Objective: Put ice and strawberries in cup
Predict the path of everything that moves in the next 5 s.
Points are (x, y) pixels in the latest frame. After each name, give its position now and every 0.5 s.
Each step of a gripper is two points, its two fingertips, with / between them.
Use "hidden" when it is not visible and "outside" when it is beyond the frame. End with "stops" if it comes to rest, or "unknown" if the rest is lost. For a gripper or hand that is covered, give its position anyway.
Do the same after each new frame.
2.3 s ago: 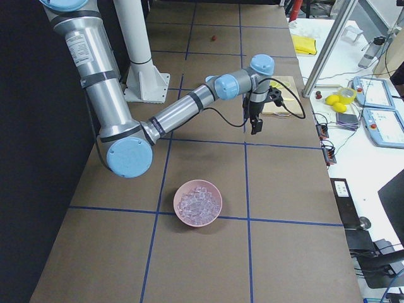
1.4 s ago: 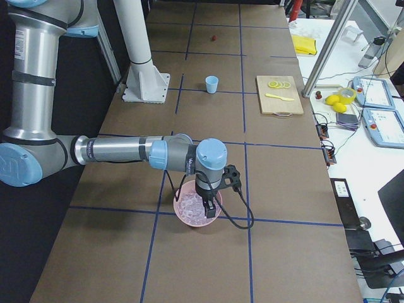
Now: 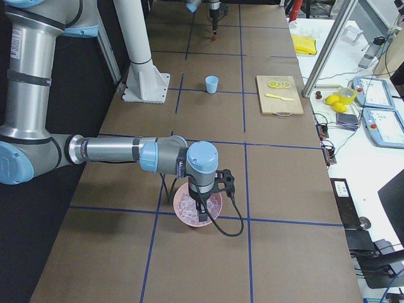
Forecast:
small red strawberry: (214, 38) (214, 38) (214, 38) (214, 38) (214, 38) (215, 38) (217, 39) (219, 39) (218, 50) (216, 62) (214, 71)
robot's left gripper: (220, 27)/(219, 33) (218, 31)/(217, 36) (220, 32)/(218, 37) (220, 34)/(219, 39) (219, 36)/(219, 39) (219, 36)/(219, 38) (221, 32)/(221, 34) (226, 35)/(225, 37) (224, 46)/(223, 48) (224, 58)/(223, 61) (221, 69)/(220, 72)

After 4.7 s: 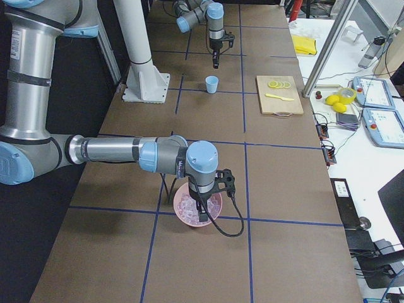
small red strawberry: (216, 67) (212, 73) (212, 78) (212, 83) stops
robot's left gripper: (224, 63)/(223, 66) (220, 70)/(219, 73) (220, 66)/(218, 74) (223, 58)/(220, 66) (237, 30)/(232, 37) (243, 4)/(237, 10) outside outside stops

